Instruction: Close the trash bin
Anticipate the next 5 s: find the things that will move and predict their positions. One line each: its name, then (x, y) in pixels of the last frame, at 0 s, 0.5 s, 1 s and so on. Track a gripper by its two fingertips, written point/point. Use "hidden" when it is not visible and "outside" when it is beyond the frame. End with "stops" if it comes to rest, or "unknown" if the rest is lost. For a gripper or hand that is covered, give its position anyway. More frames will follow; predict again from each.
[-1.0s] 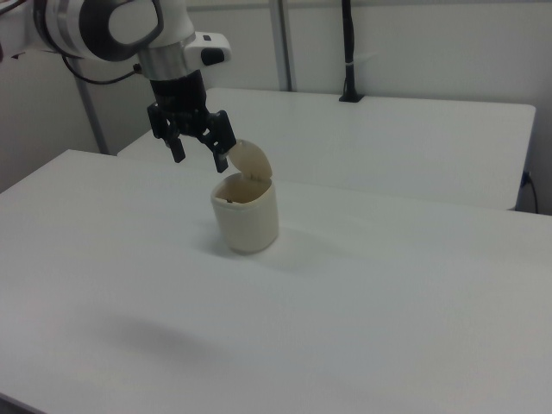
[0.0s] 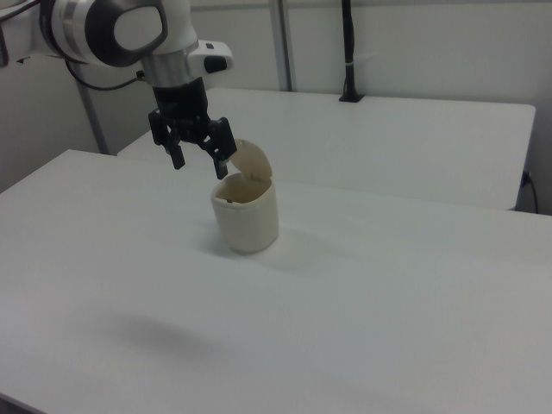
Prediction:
cream trash bin lid: (249, 160) (249, 160) (249, 160) (249, 160) (249, 160) (248, 162) (246, 164) (244, 179) (243, 187) stops
gripper: (223, 176)/(183, 167) (221, 182)/(182, 174) (231, 153)/(213, 149) (243, 118)/(235, 117) (261, 125)/(254, 123) (258, 129)/(257, 129) (249, 149)/(248, 149) (243, 187)/(242, 187) (242, 195)/(241, 194) (245, 183)/(235, 182) (231, 182)/(194, 173)

